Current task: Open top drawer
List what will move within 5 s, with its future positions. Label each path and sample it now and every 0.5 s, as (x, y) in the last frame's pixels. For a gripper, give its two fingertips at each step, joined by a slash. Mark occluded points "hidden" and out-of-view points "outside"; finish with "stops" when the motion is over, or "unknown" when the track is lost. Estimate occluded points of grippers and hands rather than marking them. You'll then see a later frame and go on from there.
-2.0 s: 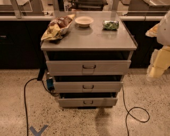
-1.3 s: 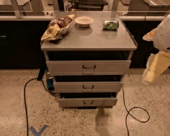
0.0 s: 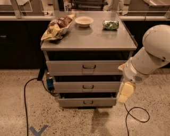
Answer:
robot gripper: (119, 68)/(121, 103) (111, 63)/(110, 97) (107, 60)/(104, 92) (104, 58)/(100, 89) (101, 61)/(96, 89) (99, 64)/(93, 89) (98, 62)/(92, 87) (96, 57)/(90, 82) (95, 56)/(89, 81) (94, 57)/(88, 80) (93, 58)/(88, 81)

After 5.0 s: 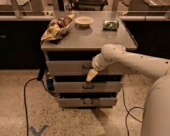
grey drawer with black handle: (88, 64) (89, 65) (89, 68) (89, 68) (89, 70) (89, 72) (89, 74) (89, 75) (90, 77) (90, 79) (90, 80)
robot gripper: (93, 58)/(88, 81) (94, 60)/(89, 82) (95, 64)/(91, 86) (95, 65)/(91, 87) (95, 69)/(90, 91) (95, 72)/(91, 95) (95, 76)/(92, 100) (94, 76)/(92, 101) (96, 80)/(94, 107) (97, 84)/(96, 113) (95, 87)/(95, 117)

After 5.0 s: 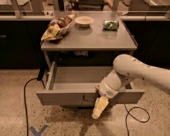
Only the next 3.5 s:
grey drawer with black handle: (90, 80) (90, 83) (90, 85) (90, 87) (90, 88) (91, 90) (91, 91) (91, 93)
robot gripper: (95, 87)/(95, 117) (96, 91)/(96, 123) (96, 96)/(98, 129) (97, 99)/(99, 133) (98, 102)/(100, 135) (98, 104)/(102, 135) (98, 107)/(103, 135) (98, 109)/(105, 135)

